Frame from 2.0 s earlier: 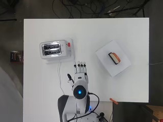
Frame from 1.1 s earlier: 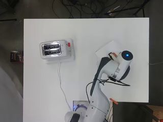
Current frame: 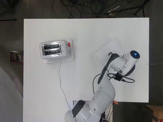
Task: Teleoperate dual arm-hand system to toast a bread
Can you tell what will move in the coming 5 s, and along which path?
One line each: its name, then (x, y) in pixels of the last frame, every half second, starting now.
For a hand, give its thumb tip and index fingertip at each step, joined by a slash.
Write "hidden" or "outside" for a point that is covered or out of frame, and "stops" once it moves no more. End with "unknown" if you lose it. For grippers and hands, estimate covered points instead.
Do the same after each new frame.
bread slice with orange crust: hidden (112, 58) hidden (111, 58) (108, 57) (97, 48) (82, 44) (65, 46) (48, 48) (47, 49) (47, 49)
white five-fingered robot hand: (110, 63)/(118, 56) (103, 56)/(109, 51) (98, 55)/(110, 48) (103, 60)/(112, 53) (105, 60)/(110, 55) (97, 52)/(101, 48) (83, 48)/(85, 43) (66, 50)/(66, 44) (50, 52)/(48, 44) (51, 52)/(48, 46) (51, 52)/(48, 46)

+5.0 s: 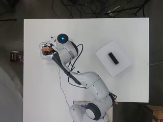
bread slice with orange crust: (47, 49) (45, 50) (48, 47) (49, 47) (52, 47) stops
white five-fingered robot hand: (51, 52)/(48, 46) (48, 53)/(44, 46) (51, 50)/(47, 42) (52, 51)/(47, 42) (48, 52)/(42, 36) (55, 50)/(53, 37) (61, 49)/(64, 38) (68, 47)/(76, 38) (69, 47)/(76, 37) (69, 47)/(76, 35) (67, 46)/(73, 34)

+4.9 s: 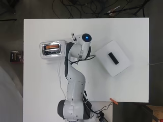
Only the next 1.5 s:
white five-fingered robot hand: (67, 46)/(72, 34) (68, 45)/(74, 34) (68, 44)/(75, 34) (62, 47)/(70, 31)

